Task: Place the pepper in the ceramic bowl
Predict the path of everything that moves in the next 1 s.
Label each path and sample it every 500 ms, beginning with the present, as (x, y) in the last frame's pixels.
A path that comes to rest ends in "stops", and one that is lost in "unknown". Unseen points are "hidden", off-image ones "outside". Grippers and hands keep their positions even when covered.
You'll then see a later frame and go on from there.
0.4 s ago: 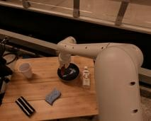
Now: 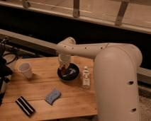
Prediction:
red pepper: (63, 70) (65, 71) (68, 72)

